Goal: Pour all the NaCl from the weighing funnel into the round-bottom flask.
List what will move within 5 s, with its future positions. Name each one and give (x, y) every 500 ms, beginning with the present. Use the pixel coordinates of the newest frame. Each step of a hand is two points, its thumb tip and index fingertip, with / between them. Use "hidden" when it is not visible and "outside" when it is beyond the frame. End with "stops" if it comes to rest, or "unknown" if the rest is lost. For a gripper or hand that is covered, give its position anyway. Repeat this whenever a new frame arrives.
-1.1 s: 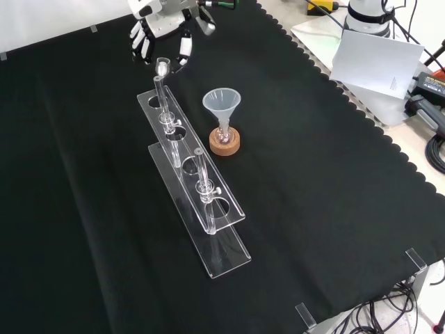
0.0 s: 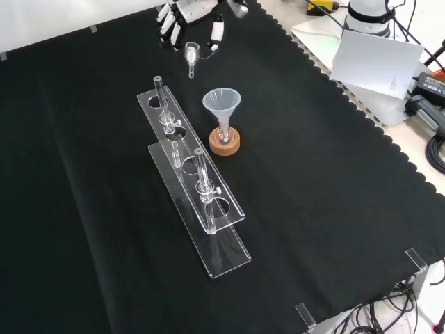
glass weighing funnel: (192, 56) (204, 57) (213, 61) (216, 65) (216, 68) (217, 70) (216, 69) (216, 70) (219, 74) stops
white five-fingered robot hand: (204, 57)/(178, 49) (215, 57)/(190, 49) (224, 61)/(198, 55) (227, 64)/(201, 60) (227, 65)/(202, 64) (226, 66)/(202, 67) (225, 65)/(200, 67) (225, 65)/(200, 68) (227, 67)/(203, 71) stops

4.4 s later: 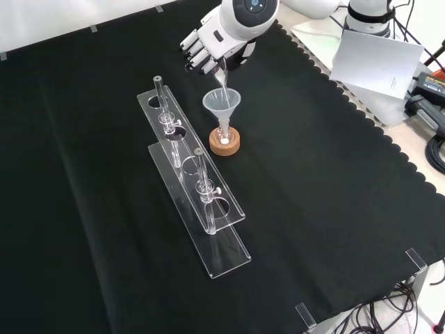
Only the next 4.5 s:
glass weighing funnel: (221, 77) (218, 76) (215, 75) (213, 74) (212, 73) (211, 72) (209, 71) (207, 69) (205, 65) (203, 62)
white five-fingered robot hand: (229, 68)/(205, 73) (226, 67)/(202, 73) (223, 67)/(200, 72) (221, 66)/(198, 72) (221, 66)/(197, 72) (220, 66)/(197, 72) (219, 65)/(194, 70) (218, 64)/(192, 67) (216, 62)/(190, 62) (215, 61)/(188, 58)

